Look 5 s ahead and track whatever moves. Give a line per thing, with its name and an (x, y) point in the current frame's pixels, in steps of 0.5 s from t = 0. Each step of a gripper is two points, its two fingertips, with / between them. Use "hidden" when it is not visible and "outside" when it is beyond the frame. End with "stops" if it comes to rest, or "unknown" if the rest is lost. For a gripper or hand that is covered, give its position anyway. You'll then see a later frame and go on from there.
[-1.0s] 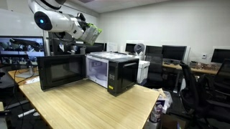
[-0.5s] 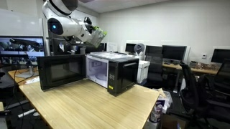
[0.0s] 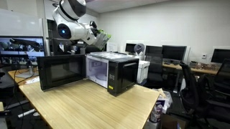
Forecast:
green snack bag: (101, 40) (102, 41) (104, 43) (104, 44) (104, 45) (103, 46) (103, 45) (102, 46) (101, 47) (103, 47) (109, 53)
gripper: (98, 31)/(98, 30) (100, 32)/(100, 31) (101, 34)/(101, 33) (102, 36)/(102, 36) (102, 38)/(103, 33) (102, 40)/(103, 29) (104, 36)/(104, 24) (105, 37)/(105, 25) (106, 38)/(106, 27) (110, 36)/(110, 25) (114, 34)/(114, 23)

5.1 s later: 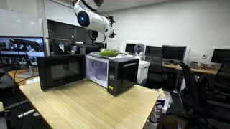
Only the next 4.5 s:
gripper: (115, 34)/(114, 23) (115, 32)/(115, 20) (106, 32)/(106, 20) (94, 37)/(94, 25) (88, 38)/(88, 26) stops

